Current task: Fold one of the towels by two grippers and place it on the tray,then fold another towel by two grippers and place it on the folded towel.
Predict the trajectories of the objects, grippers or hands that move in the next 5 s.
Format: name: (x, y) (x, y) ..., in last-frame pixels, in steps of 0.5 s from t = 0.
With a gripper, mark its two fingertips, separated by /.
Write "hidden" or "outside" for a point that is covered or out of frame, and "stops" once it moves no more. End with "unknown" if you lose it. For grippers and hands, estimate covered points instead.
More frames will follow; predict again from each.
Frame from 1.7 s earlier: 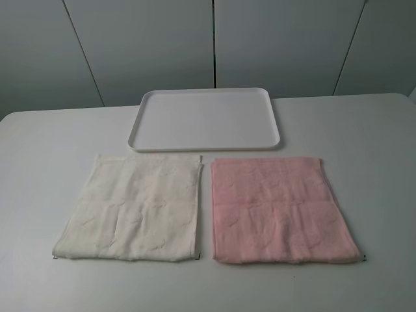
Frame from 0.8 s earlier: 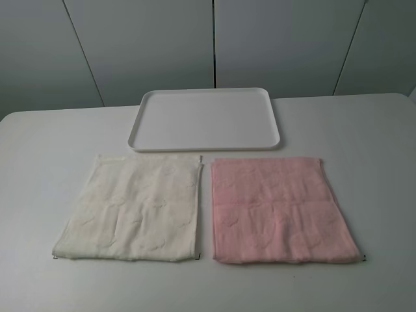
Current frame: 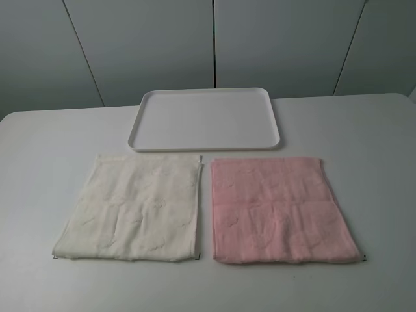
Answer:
left gripper: outside outside outside outside (34, 169)/(27, 215) (52, 216)/(36, 258) (61, 227)/(45, 267) (64, 228)/(50, 265) (67, 229)/(55, 263) stops
right gripper: outside outside outside outside (215, 209)/(245, 212) (198, 245)/(216, 252) (196, 248)/(208, 259) (188, 252)/(200, 264) (179, 256)/(191, 270) (181, 257)/(190, 271) (183, 258)/(188, 265)

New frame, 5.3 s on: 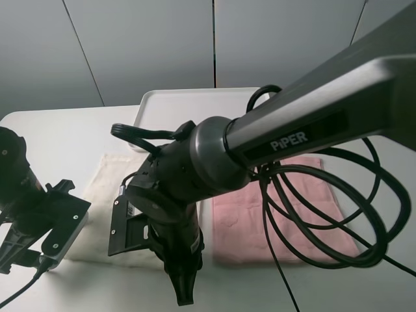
cream towel: (136, 211) (137, 211) (138, 214) (139, 204) (139, 188) (140, 180) stops
left gripper: (68, 229)/(55, 263) (64, 245)/(60, 255) (70, 239)/(68, 242) (73, 219)/(71, 222) (76, 188)/(75, 191) (80, 161)/(74, 168) (86, 147)/(69, 162) (92, 145)/(64, 151) (94, 163)/(62, 154) (96, 174)/(65, 165) (95, 176)/(63, 168)
right gripper: (185, 259)/(187, 261) (184, 256)/(186, 259) (182, 255)/(185, 258) (177, 235)/(180, 237) (169, 196)/(172, 199) (162, 179)/(169, 182) (151, 180)/(166, 186) (161, 192)/(191, 185) (180, 206)/(224, 181) (175, 208)/(219, 185) (169, 206)/(214, 188)

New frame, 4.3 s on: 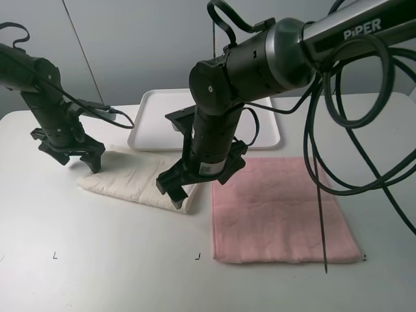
cream towel: (141, 179) (141, 180) (140, 180) (140, 180) (139, 180) (137, 178) (125, 177) (113, 178) (112, 178) (110, 179) (109, 179)
left gripper: (96, 173)/(65, 164) (95, 175)/(64, 167) (94, 177)/(63, 169) (93, 179)/(62, 172) (93, 179)/(62, 172) (93, 179)/(62, 172) (93, 179)/(62, 172) (93, 176)/(62, 169) (93, 159)/(61, 153) (93, 143)/(61, 137) (93, 126)/(61, 122)
right gripper: (178, 209)/(222, 183) (172, 207)/(217, 186) (166, 204)/(211, 189) (160, 202)/(206, 192) (162, 199)/(195, 193) (173, 191)/(184, 187) (148, 180)/(154, 177) (119, 171)/(126, 169) (112, 170)/(121, 171) (105, 169)/(117, 173) (93, 166)/(109, 175)

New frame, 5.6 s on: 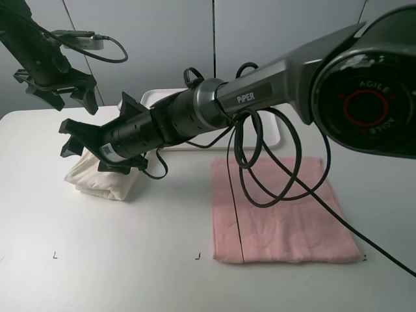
cream towel: (106, 173) (106, 172) (106, 172) (103, 172) (135, 137) (169, 109) (190, 111) (203, 112) stops
left gripper: (94, 114)/(60, 111) (94, 115)/(60, 111) (93, 116)/(60, 112) (93, 116)/(60, 112) (93, 117)/(59, 114) (92, 118)/(59, 115) (93, 118)/(59, 115) (99, 119)/(66, 114) (117, 121)/(88, 111) (138, 134)/(115, 121) (168, 169)/(149, 156)
right gripper: (62, 156)/(99, 170) (101, 157)/(136, 169) (110, 163)/(143, 176) (120, 167)/(129, 169) (152, 133)/(158, 134) (180, 103)/(190, 106) (190, 98)/(215, 108) (211, 88)/(245, 95) (268, 100)/(301, 92) (288, 116)/(315, 104) (312, 146)/(326, 182)

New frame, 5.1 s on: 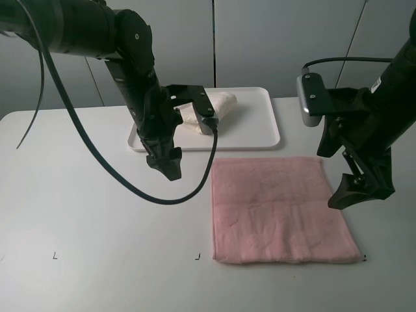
left gripper: (176, 179)/(158, 166) (212, 218)/(197, 206) (225, 256)/(213, 250) (229, 261)/(218, 265) (227, 258)/(217, 267) (226, 256)/(216, 269) (226, 256)/(216, 269) (226, 256)/(216, 269) (226, 256)/(216, 269) (225, 256)/(216, 269) (225, 255)/(219, 262)
right gripper: (319, 155)/(330, 206) (334, 179)/(356, 234) (338, 181)/(361, 236) (339, 181)/(362, 236) (340, 188)/(363, 243) (342, 197)/(364, 253) (347, 219)/(365, 274) (348, 232)/(367, 288) (345, 238)/(358, 274) (341, 239)/(345, 251) (341, 240)/(342, 246)

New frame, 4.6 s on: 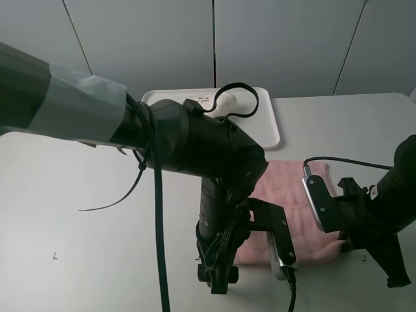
pink towel: (278, 213) (278, 216) (279, 211) (279, 202) (275, 186) (275, 181) stops
left gripper: (225, 256)/(216, 268) (225, 255)/(221, 260) (229, 239)/(226, 242) (234, 215)/(231, 218) (235, 176)/(232, 178) (235, 161)/(228, 163) (238, 163)/(215, 161) (226, 164)/(190, 149) (224, 177)/(188, 165) (222, 183)/(186, 174) (222, 183)/(186, 174)
right gripper: (341, 240)/(342, 246) (341, 240)/(342, 246) (341, 233)/(342, 238) (339, 220)/(340, 224) (326, 173)/(328, 177) (316, 161)/(322, 167) (305, 164)/(333, 171) (321, 173)/(374, 169) (313, 175)/(364, 173) (311, 171)/(360, 174) (315, 179)/(363, 187)

